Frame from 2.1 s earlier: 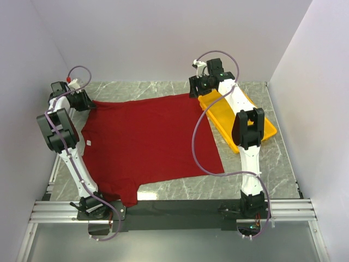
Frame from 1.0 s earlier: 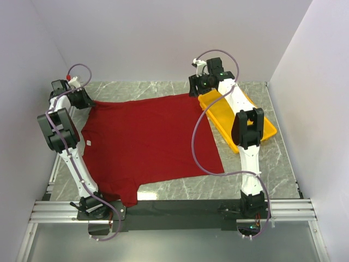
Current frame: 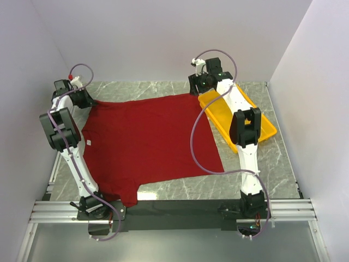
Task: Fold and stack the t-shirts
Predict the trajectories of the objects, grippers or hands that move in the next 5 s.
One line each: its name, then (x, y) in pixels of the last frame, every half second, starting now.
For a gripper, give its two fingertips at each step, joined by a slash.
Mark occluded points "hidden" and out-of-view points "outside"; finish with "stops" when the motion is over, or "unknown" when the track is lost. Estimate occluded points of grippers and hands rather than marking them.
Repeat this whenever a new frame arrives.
red t-shirt: (145, 142) (145, 142) (145, 142) (145, 143) (146, 144) (148, 147) (148, 147) (148, 147) (147, 149) (146, 153) (146, 154)
robot's left gripper: (97, 104)/(97, 104) (94, 107)/(94, 107) (88, 115)/(88, 115) (92, 124)/(92, 124) (87, 124)/(87, 124) (85, 133)/(85, 133) (90, 134)/(90, 134) (91, 133)/(91, 133) stops
robot's right gripper: (190, 94)/(198, 90) (194, 96)/(201, 92) (185, 95)/(192, 90) (186, 93)/(192, 88) (185, 96)/(191, 89) (181, 104)/(187, 97) (185, 111)/(192, 106) (186, 113)/(191, 110) (189, 115)/(189, 115) (199, 136)/(201, 134) (192, 109)/(198, 104)

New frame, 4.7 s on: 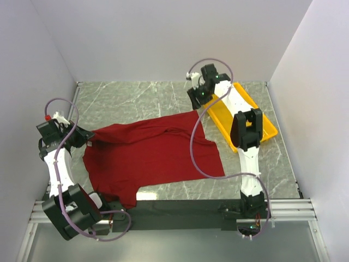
red t-shirt: (146, 154) (146, 154) (146, 154) (146, 154) (145, 139) (138, 100) (130, 64) (136, 54) (129, 70) (133, 114) (138, 130)
robot's left gripper: (93, 133)/(93, 133) (94, 132)/(94, 132) (94, 132)/(94, 132) (94, 132)/(94, 132) (80, 107)/(80, 107) (61, 66)/(61, 66) (41, 23)/(41, 23) (26, 19)/(26, 19) outside (47, 63)/(47, 63) (89, 98)/(89, 98)
robot's right gripper: (193, 110)/(200, 106) (192, 116)/(198, 111) (192, 116)/(197, 111) (193, 113)/(193, 113) (194, 83)/(194, 83) (206, 40)/(206, 40) (215, 12)/(215, 12) outside outside (201, 50)/(201, 50) (194, 82)/(194, 82)

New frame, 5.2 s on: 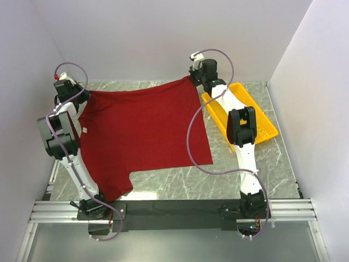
robot's left gripper: (90, 93)/(90, 93) (88, 94)/(88, 94) (89, 95)/(89, 95) (92, 95)/(92, 95) (94, 96)/(94, 96) (94, 95)/(94, 95) (89, 91)/(89, 91) (90, 90)/(90, 90) (91, 96)/(91, 96) (89, 97)/(89, 97) (87, 100)/(87, 100)
robot's right gripper: (190, 79)/(190, 79) (196, 76)/(196, 76) (195, 76)/(195, 76) (192, 78)/(192, 78) (194, 80)/(194, 80) (193, 82)/(193, 82) (193, 79)/(193, 79) (193, 82)/(193, 82) (194, 88)/(194, 88) (197, 89)/(197, 89) (197, 90)/(197, 90)

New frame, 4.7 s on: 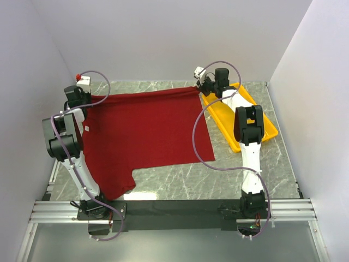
robot's left gripper: (87, 99)/(87, 99) (87, 101)/(87, 101) (86, 101)/(86, 101) (86, 100)/(86, 100) (85, 101)/(85, 101) (85, 104)/(85, 104) (73, 105)/(86, 105) (67, 92)/(81, 87) (84, 107)/(92, 99) (85, 97)/(91, 92) (89, 98)/(91, 97)
robot's right gripper: (197, 89)/(197, 89) (197, 90)/(197, 90) (196, 88)/(196, 88) (197, 89)/(197, 89) (198, 91)/(198, 91) (198, 94)/(198, 94) (200, 96)/(203, 90) (195, 97)/(198, 92) (189, 107)/(192, 104) (189, 109)/(192, 106) (192, 107)/(196, 104)

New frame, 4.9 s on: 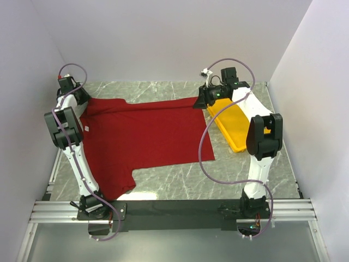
robot's left gripper: (88, 99)/(91, 97) (93, 97)/(93, 97) (94, 100)/(94, 100) (100, 116)/(100, 116) (98, 118)/(98, 118) (96, 126)/(96, 126) (90, 111)/(105, 108) (109, 110)/(121, 108) (117, 113)/(121, 113) (122, 117)/(122, 117) (122, 121)/(122, 121)
robot's right gripper: (192, 107)/(196, 104) (193, 106)/(197, 103) (197, 107)/(201, 104) (198, 109)/(201, 106) (198, 113)/(201, 109) stops

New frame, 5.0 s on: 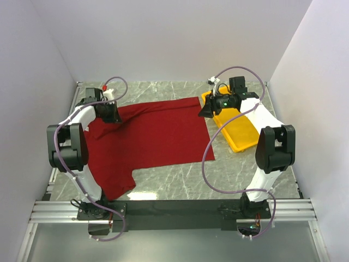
robot's left gripper: (122, 121)/(122, 121) (113, 124)/(117, 124) (108, 111)/(120, 111) (116, 124)/(124, 123) (121, 124)/(121, 124) (118, 124)/(119, 124) (117, 134)/(122, 134) (116, 124)/(122, 123) (124, 128)/(125, 128) (122, 125)/(122, 125) (123, 133)/(123, 133)

